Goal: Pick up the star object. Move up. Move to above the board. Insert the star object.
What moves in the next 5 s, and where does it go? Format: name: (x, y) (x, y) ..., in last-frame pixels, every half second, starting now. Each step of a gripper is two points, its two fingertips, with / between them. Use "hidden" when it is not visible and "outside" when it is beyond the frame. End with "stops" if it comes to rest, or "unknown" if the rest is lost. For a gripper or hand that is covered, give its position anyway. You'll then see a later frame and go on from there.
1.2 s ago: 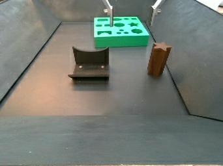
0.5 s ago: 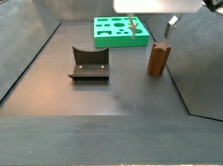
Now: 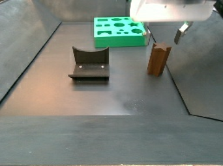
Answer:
brown star-shaped peg: (159, 59) (160, 60) (158, 59) (158, 59) (161, 51) (165, 41) (172, 26) (179, 12) (184, 0) hidden hidden
gripper: (148, 45)/(174, 44) (151, 55)/(165, 54) (150, 54)/(161, 54) (151, 54)/(162, 54) (153, 47)/(164, 47) (156, 36)/(168, 35) (163, 18)/(176, 18) outside outside outside outside

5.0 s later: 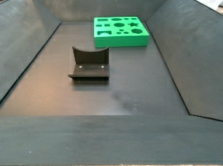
brown star-shaped peg: hidden hidden hidden (136, 0) (140, 1) (139, 3) (136, 9) (134, 12) (135, 12) stops
gripper: outside outside outside outside outside outside (132, 5)/(140, 6) (131, 8)/(138, 10) (132, 8)/(139, 9) (132, 8)/(139, 9) (133, 11)/(141, 12)

